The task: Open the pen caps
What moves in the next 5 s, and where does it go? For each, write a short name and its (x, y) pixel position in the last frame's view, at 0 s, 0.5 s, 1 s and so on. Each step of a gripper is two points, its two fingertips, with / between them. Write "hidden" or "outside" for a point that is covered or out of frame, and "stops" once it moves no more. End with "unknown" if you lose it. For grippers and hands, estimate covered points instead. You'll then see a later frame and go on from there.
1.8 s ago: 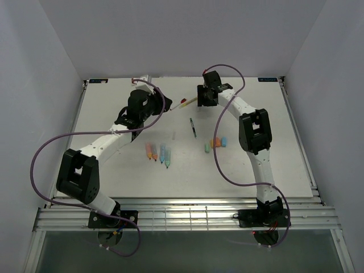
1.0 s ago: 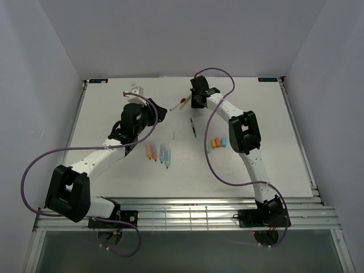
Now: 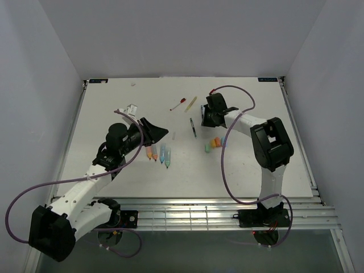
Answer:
blue pen: (202, 115) (198, 128) (192, 141) (187, 145) (184, 148) (183, 150) (183, 149) (182, 146) (178, 141) (174, 135) (173, 134)
clear pen cap: hidden hidden hidden hidden hidden (188, 164) (187, 163) (186, 161) (180, 156) (176, 151) (175, 150)
robot's left gripper: (163, 132)/(168, 130) (172, 139)/(176, 136) (182, 138)/(187, 135) (184, 136)/(188, 134) (185, 133)/(186, 133) (186, 136)/(187, 136) (185, 136)/(187, 135) (160, 121)/(169, 120) (169, 145)/(176, 146) (173, 149)/(179, 151) (177, 152)/(179, 152)
robot's right gripper: (203, 124)/(204, 124) (205, 138)/(206, 138) (196, 153)/(197, 152) (192, 157)/(193, 156) (189, 157)/(192, 156) (180, 147)/(183, 146) (179, 147)/(179, 147) (181, 146)/(182, 146) (173, 136)/(174, 136) (171, 135)/(171, 135) (169, 132)/(169, 132)

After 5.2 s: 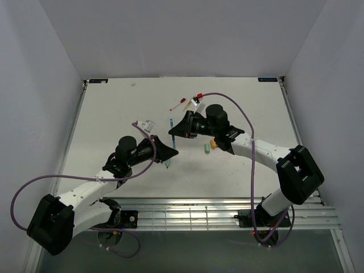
blue pen: (173, 134) (168, 125) (179, 104) (194, 119) (197, 127) (199, 127) (197, 129) stops
clear pen cap: (175, 150) (173, 152) (172, 155) hidden hidden hidden (177, 135) stops
robot's left gripper: (177, 152)/(178, 152) (176, 155)/(177, 155) (174, 154)/(175, 154) (169, 136)/(170, 136) (171, 141)/(172, 140) (171, 138)/(173, 137) (169, 138)/(174, 137) (164, 130)/(172, 129) (161, 126)/(169, 125) (160, 129)/(168, 128) (160, 131)/(168, 130)
robot's right gripper: (169, 132)/(170, 132) (166, 122)/(167, 123) (178, 103)/(179, 103) (193, 118)/(193, 118) (195, 127)/(196, 127) (198, 127)/(199, 127) (195, 127)/(200, 127) (194, 118)/(202, 118) (181, 103)/(195, 105) (181, 107)/(194, 108) (189, 107)/(193, 108)

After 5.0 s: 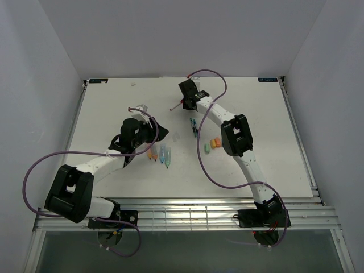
yellow pen: hidden hidden (198, 112) (187, 143) (181, 148) (180, 151) (180, 152) (179, 147) (176, 139) (174, 135) (173, 132)
yellowish clear pen cap: (185, 109) hidden (201, 122) (194, 153) (187, 157) (185, 161) (184, 163) (181, 159) (177, 151) (175, 147) (173, 145)
robot's left gripper: (160, 131)/(168, 130) (161, 135)/(168, 134) (165, 136)/(172, 134) (172, 137)/(179, 135) (178, 138)/(181, 137) (182, 139)/(183, 139) (174, 138)/(183, 135) (163, 144)/(174, 145) (169, 147)/(178, 148) (177, 147)/(180, 148) (177, 147)/(178, 147)
robot's right gripper: (189, 107)/(193, 107) (194, 109)/(196, 110) (200, 117)/(201, 117) (190, 148)/(191, 148) (182, 151)/(183, 151) (177, 153)/(179, 152) (175, 150)/(175, 150) (175, 140)/(176, 140) (172, 134)/(172, 134) (171, 133)/(172, 133) (172, 130)/(172, 131)

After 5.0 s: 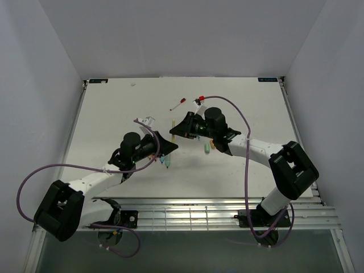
yellow pen: (173, 132) (168, 125) (171, 120) (187, 93) (199, 107) (205, 118) (205, 124) (198, 127) stops
yellowish clear pen cap: (173, 144) (168, 137) (169, 133) (177, 153) hidden hidden hidden (173, 140) stops
robot's left gripper: (177, 146)/(178, 146) (172, 139)/(172, 139) (173, 135)/(173, 135) (180, 157)/(181, 157) (173, 133)/(174, 133) (168, 140)/(168, 140) (170, 137)/(171, 137) (167, 138)/(175, 137) (160, 119)/(172, 119) (166, 102)/(176, 107) (170, 103)/(179, 109)
robot's right gripper: (171, 130)/(172, 130) (167, 123)/(168, 123) (170, 119)/(171, 120) (186, 90)/(187, 91) (200, 105)/(201, 105) (203, 122)/(204, 123) (204, 125)/(205, 126) (202, 125)/(206, 126) (203, 122)/(210, 123) (207, 123)/(213, 123) (210, 121)/(217, 122)

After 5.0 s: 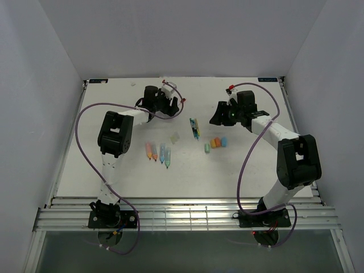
white marker with red end: (177, 105) (177, 105) (177, 108) (181, 120) (187, 125) (186, 129) (186, 132) (187, 140) (186, 141) stops
red marker cap: (183, 101) (183, 101) (184, 103) (187, 115) (193, 118) (191, 121) (190, 124) (190, 131) (187, 131) (185, 129) (184, 129)
robot's left gripper: (170, 104)/(178, 109) (174, 104)/(177, 106) (177, 107)/(178, 108) (181, 121)/(181, 121) (186, 126)/(187, 126) (185, 131)/(185, 131) (185, 132)/(185, 132) (180, 127)/(186, 128) (182, 129)/(187, 129) (185, 129)/(188, 130) (185, 129)/(187, 129)
robot's right gripper: (210, 122)/(217, 122) (211, 121)/(217, 121) (211, 122)/(218, 123) (203, 125)/(209, 128) (191, 124)/(195, 127) (188, 125)/(190, 127) (185, 127)/(185, 127) (187, 136)/(187, 136) (184, 137)/(184, 137) (182, 135)/(183, 135) (180, 137)/(181, 137)

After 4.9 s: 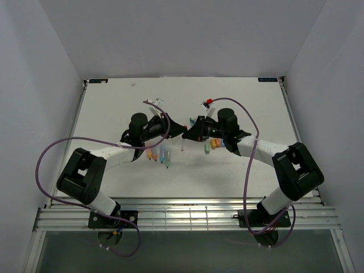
white marker with red end: (184, 139) (180, 140) (179, 138) (181, 138) (195, 139) (201, 122) (202, 120) (199, 125) stops
red marker cap: (185, 129) (180, 131) (179, 128) (175, 126) (168, 114) (166, 128) (167, 135) stops
robot's left gripper: (185, 129)/(187, 129) (184, 128)/(185, 128) (182, 124)/(184, 124) (178, 123)/(180, 122) (169, 108)/(171, 107) (167, 127)/(169, 126) (169, 132)/(171, 131) (168, 134)/(171, 133) (165, 132)/(172, 131) (152, 121)/(162, 119) (150, 149)/(160, 145)
robot's right gripper: (182, 136)/(182, 136) (178, 138)/(180, 138) (175, 140)/(178, 140) (175, 141)/(176, 141) (191, 143)/(192, 142) (203, 120)/(203, 120) (202, 121)/(203, 121) (202, 123)/(204, 123) (201, 124)/(205, 123) (209, 130)/(222, 129) (221, 158)/(237, 159)

